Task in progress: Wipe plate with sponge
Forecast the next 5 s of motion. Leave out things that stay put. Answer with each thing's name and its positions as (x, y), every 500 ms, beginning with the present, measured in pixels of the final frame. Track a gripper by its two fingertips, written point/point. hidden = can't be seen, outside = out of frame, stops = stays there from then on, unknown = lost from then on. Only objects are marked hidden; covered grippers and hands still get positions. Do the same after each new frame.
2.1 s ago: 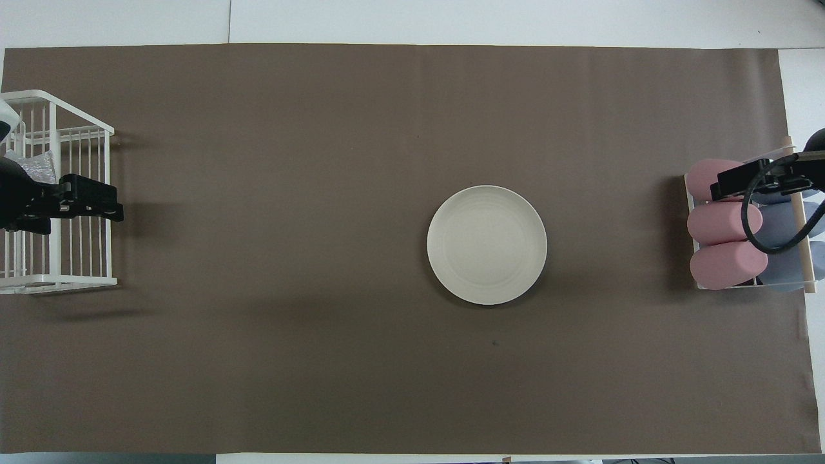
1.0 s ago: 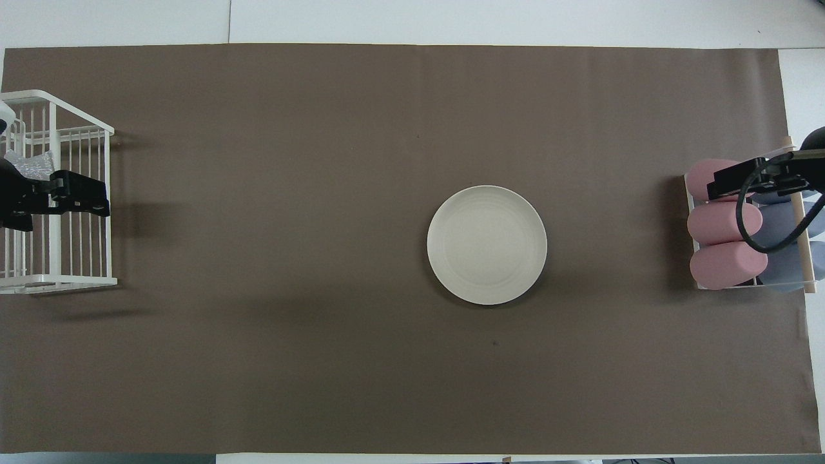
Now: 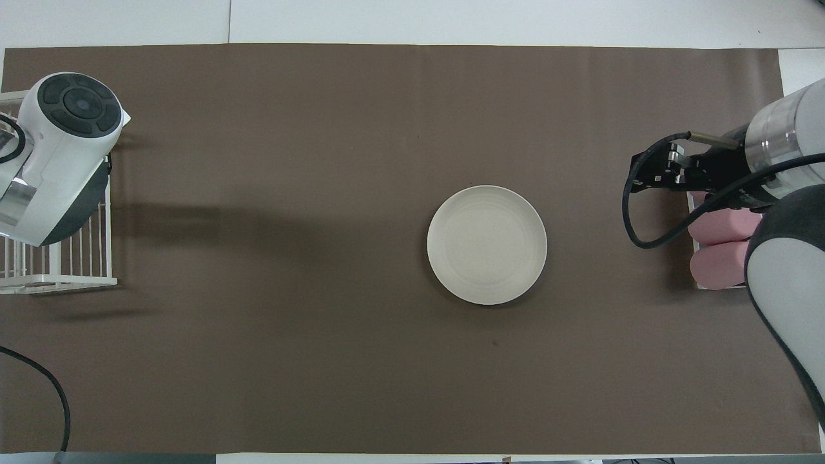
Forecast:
silver mesh sponge: hidden hidden hidden hidden (114, 187) (191, 192) (253, 219) (298, 245) (315, 257) (329, 267) (335, 272)
robot's left gripper: (72, 179)/(2, 180) (61, 184)/(15, 185) (31, 179)/(26, 179) (47, 173)/(43, 173) (137, 181)/(134, 183) (203, 192)/(201, 194) (251, 222)/(250, 223) (300, 259)/(300, 259) (316, 271)/(316, 271) stops
robot's right gripper: (699, 208)/(631, 185) (645, 215)/(580, 180) (564, 225)/(505, 186) (474, 223)/(424, 179) (464, 237)/(419, 187) (454, 249)/(418, 192) (446, 257)/(413, 198) (413, 265)/(386, 204) (384, 301)/(362, 239) (368, 293)/(350, 231) (361, 301)/(343, 240)

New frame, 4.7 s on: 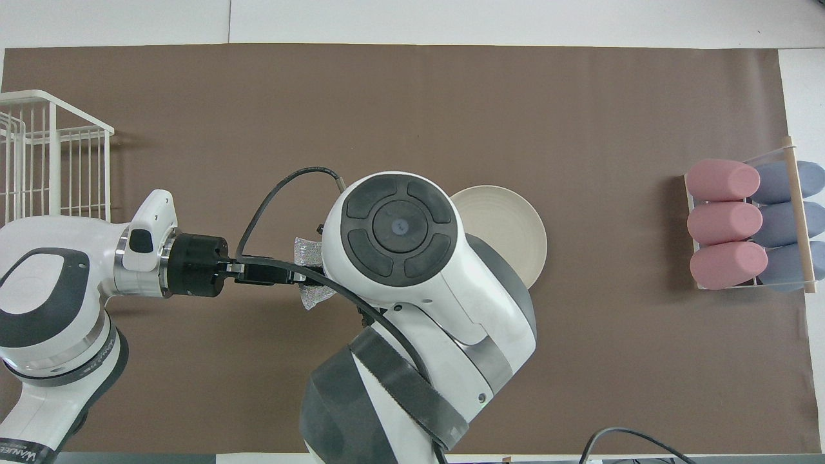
silver mesh sponge: (335, 272) (335, 272) (336, 274) (339, 275) (379, 264) (438, 253) (453, 266) (456, 272) (486, 259) (477, 260) (466, 263)
robot's left gripper: (321, 274)/(321, 274) (322, 276)/(322, 276) (323, 278)/(323, 278) (322, 278)/(323, 279) (311, 277)/(313, 278) (286, 283)/(283, 283) (262, 289)/(248, 286) (238, 284)/(213, 278) (223, 275)/(191, 272) (216, 269)/(181, 269) (215, 260)/(179, 260)
robot's right gripper: (364, 300)/(346, 238) (360, 298)/(344, 243) (351, 276)/(349, 267) (352, 275)/(350, 267) (388, 267)/(385, 260) (454, 243)/(451, 238) (468, 259)/(465, 254) (470, 268)/(467, 263) (502, 251)/(499, 247) (505, 250)/(502, 246) (466, 259)/(463, 255)

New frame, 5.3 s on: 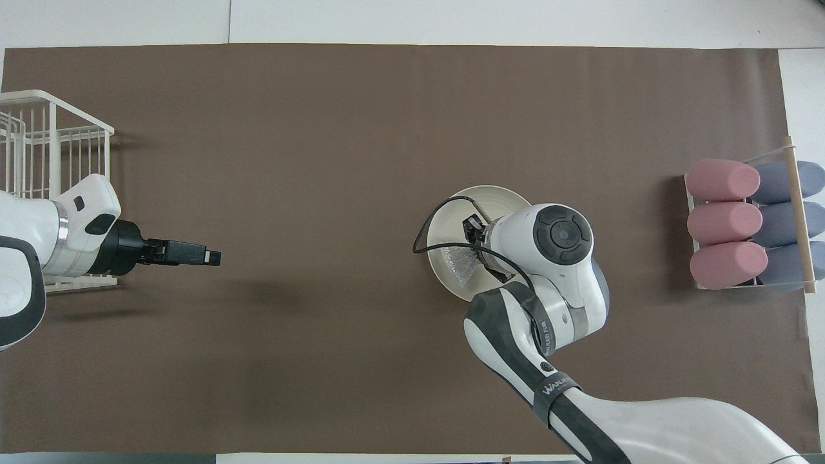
silver mesh sponge: (464, 263) (500, 246) (505, 243) (456, 264) (442, 262) (396, 265) (342, 275) hidden hidden hidden hidden
robot's left gripper: (214, 258)/(178, 258) (214, 256)/(177, 256) (213, 255)/(177, 255) (215, 252)/(178, 253) (228, 249)/(192, 253) (272, 235)/(252, 248) (294, 239)/(283, 257) (321, 253)/(307, 267) (327, 259)/(319, 266) (328, 264)/(326, 264) (327, 263)/(326, 264)
robot's right gripper: (480, 250)/(477, 246) (517, 233)/(514, 229) (501, 239)/(498, 235) (459, 259)/(456, 255) (454, 253)/(452, 249) (405, 251)/(403, 245) (359, 278)/(357, 272) (361, 276)/(359, 269) (361, 275)/(359, 269) (361, 275)/(360, 269) (383, 272)/(371, 237)

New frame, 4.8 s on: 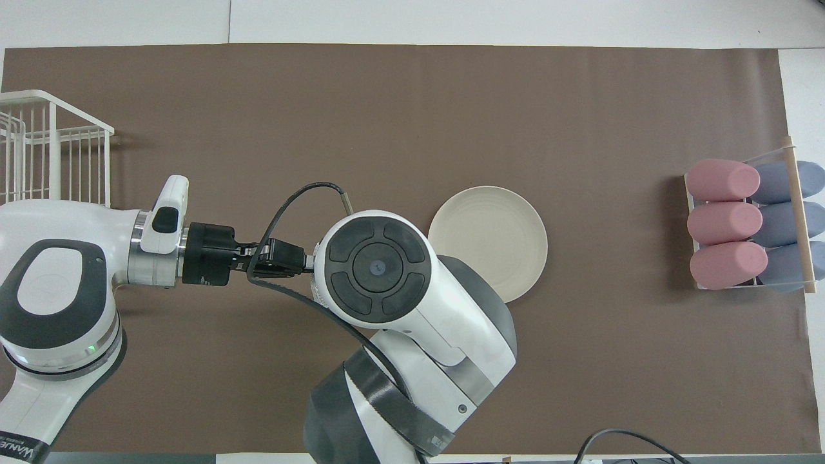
silver mesh sponge: hidden (335, 280) (298, 282) (260, 285) (232, 286) hidden hidden hidden hidden hidden hidden
robot's left gripper: (327, 263)/(326, 264) (320, 265)/(319, 266) (286, 268)/(284, 269) (237, 270)/(234, 271) (158, 270)/(154, 271) (64, 250)/(60, 250) (16, 210)/(12, 209) (9, 172)/(6, 172) (28, 169)/(24, 169) (49, 166)/(9, 167) (76, 165)/(12, 170)
robot's right gripper: (365, 277)/(361, 261) (470, 249)/(434, 197) (632, 233)/(570, 200) (712, 219)/(642, 200) (756, 205)/(686, 202) (766, 205)/(697, 208) (778, 203)/(708, 210) (771, 197)/(701, 204) (761, 195)/(694, 202) stops

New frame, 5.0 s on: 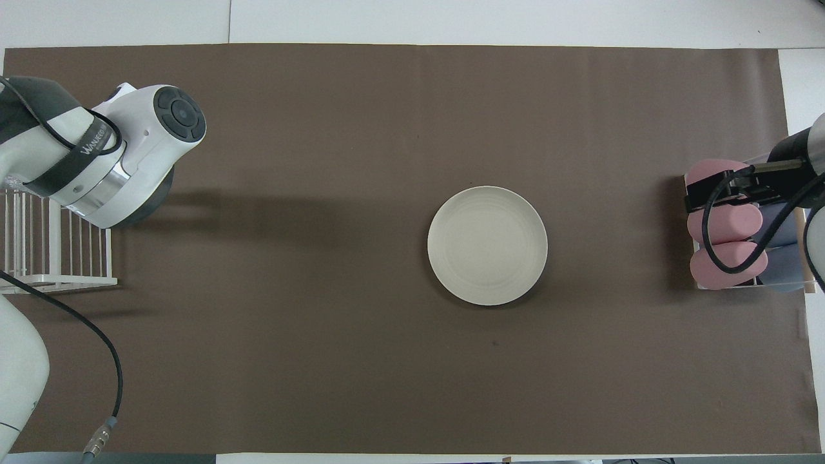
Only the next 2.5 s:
robot's left gripper: (76, 165)/(12, 170) (77, 145)/(4, 162) (61, 170)/outside (83, 211)/(10, 232) (110, 215)/(41, 233) (98, 213)/(25, 228)
robot's right gripper: (758, 197)/(690, 204) (758, 200)/(690, 207) (754, 205)/(686, 211) (752, 206)/(684, 211) (745, 206)/(676, 212) (739, 206)/(670, 213)

